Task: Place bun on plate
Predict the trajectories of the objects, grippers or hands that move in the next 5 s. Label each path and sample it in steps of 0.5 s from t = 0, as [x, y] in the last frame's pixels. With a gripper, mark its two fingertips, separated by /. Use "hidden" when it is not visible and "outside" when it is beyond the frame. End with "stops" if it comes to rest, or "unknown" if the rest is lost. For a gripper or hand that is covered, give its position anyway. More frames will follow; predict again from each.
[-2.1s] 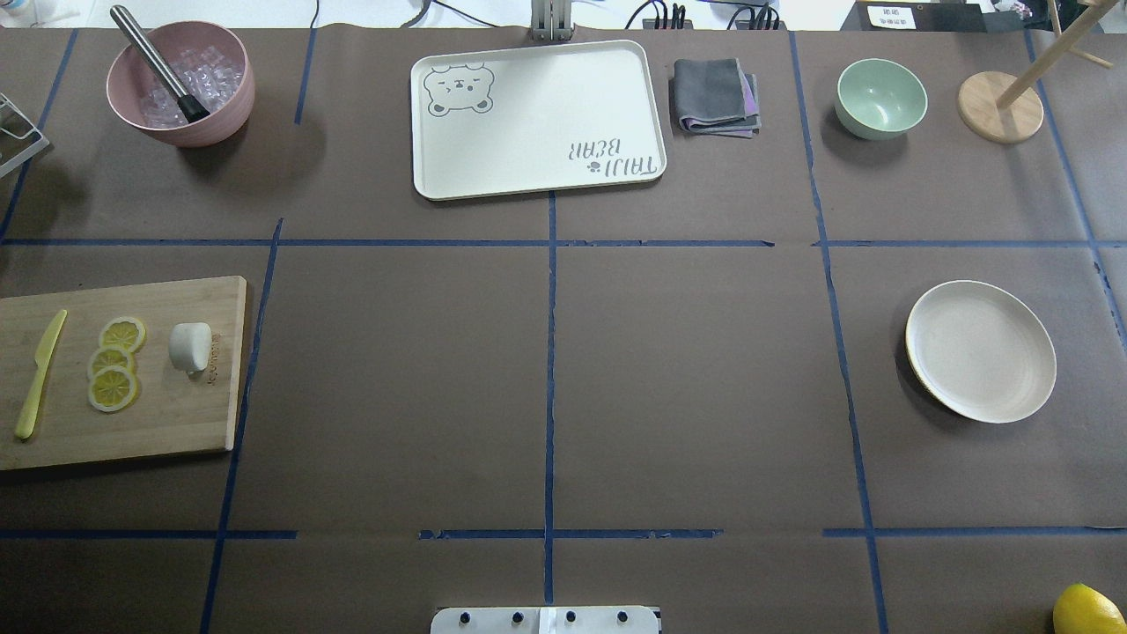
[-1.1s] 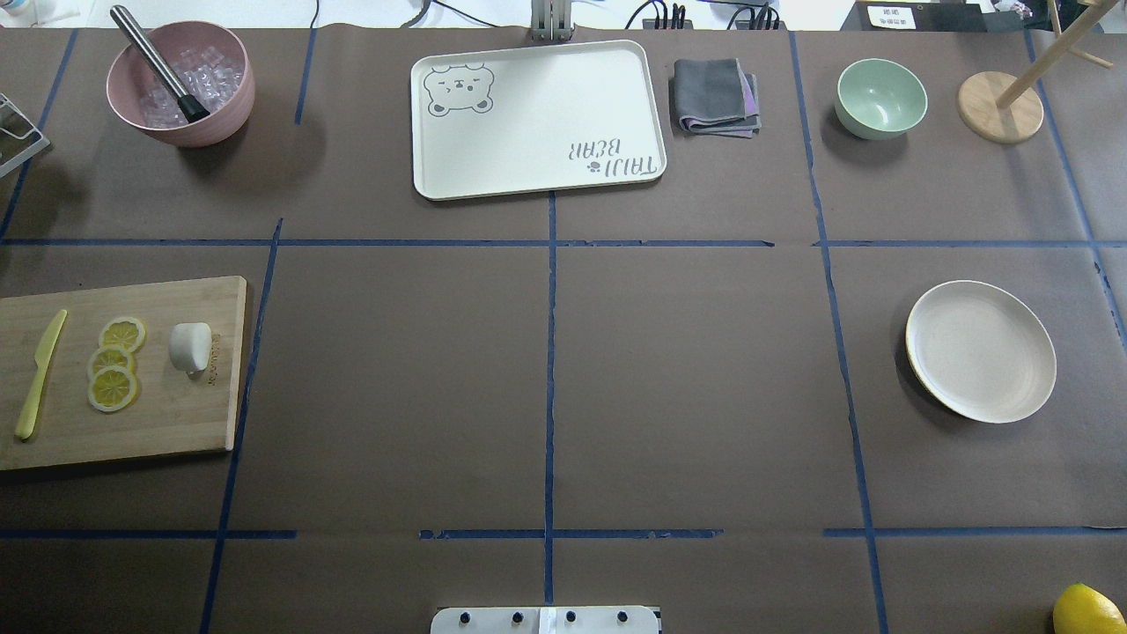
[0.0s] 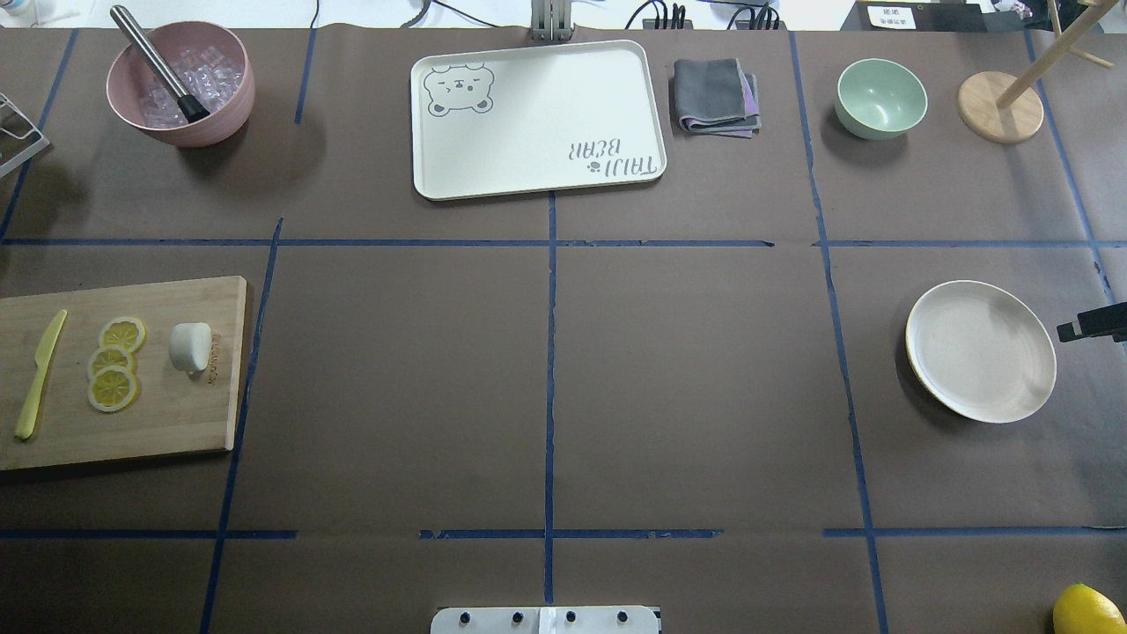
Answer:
round white plate: [981, 350] [981, 350] [966, 348] [948, 345] [901, 310] [719, 264] [572, 306] [544, 336] stops
robot's right gripper: [1061, 334]/[1111, 334] [1037, 353]/[1083, 351] [1036, 356]/[1056, 354] [1031, 350]/[1034, 350] [969, 297]/[971, 297] [780, 261]/[783, 262] [639, 305]/[642, 306] [611, 342]/[614, 342] [637, 291]/[680, 298] [815, 176]/[880, 174] [1092, 191]/outside

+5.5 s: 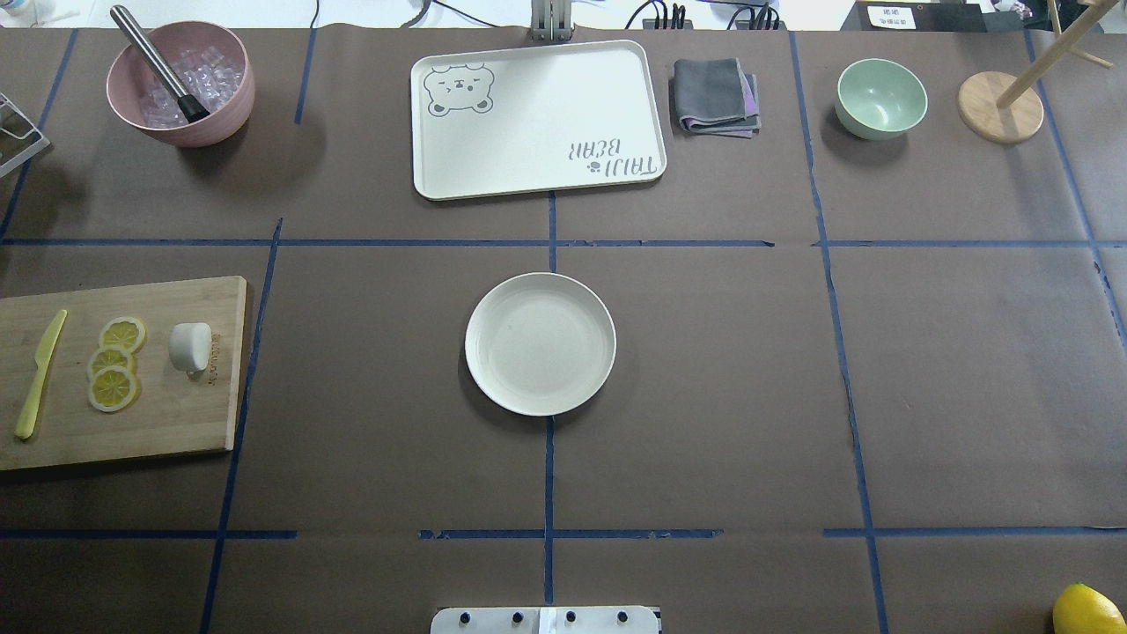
white bun: [190, 347] [190, 347] [190, 347] [190, 347] [207, 336] [224, 325] [276, 310] [446, 286] [537, 316] [546, 333] [546, 333]
robot's left gripper: outside outside/[16, 258] [108, 304]/[177, 305] [151, 328]/[216, 330] [162, 336]/[218, 338] [192, 337]/[210, 338] [266, 295]/[282, 296] [441, 279]/[458, 277] [532, 315]/[548, 313] [532, 325]/[560, 323] [506, 298]/[570, 292]

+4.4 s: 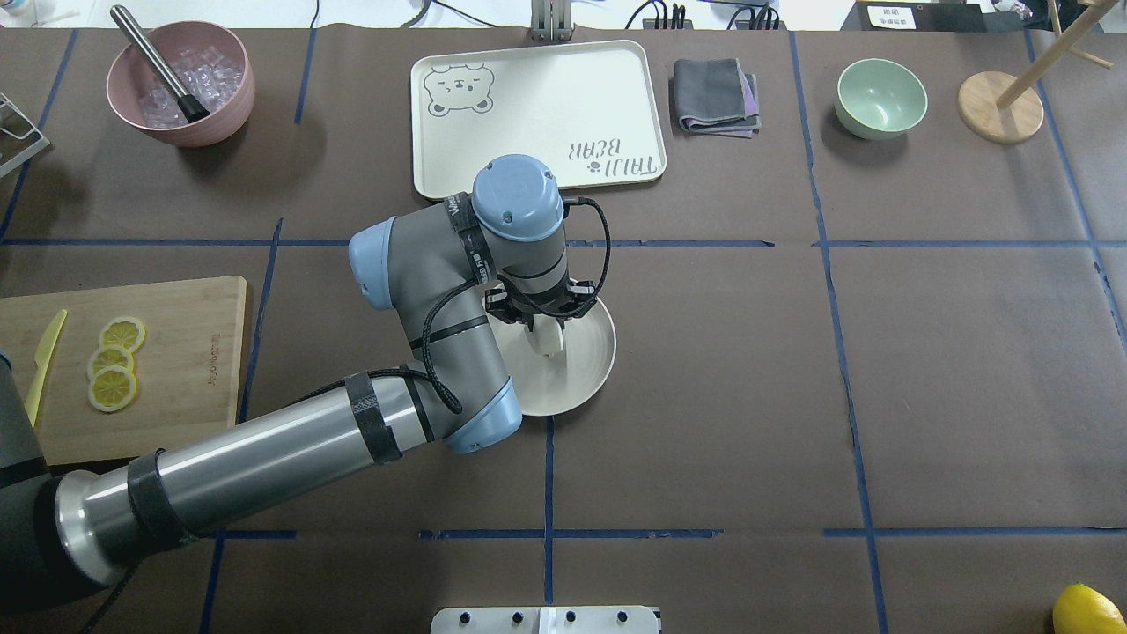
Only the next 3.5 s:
robot's left gripper: [533, 325]/[558, 323] [514, 308]/[576, 302] [398, 256]/[462, 254] [134, 196]/[196, 205] outside outside outside outside

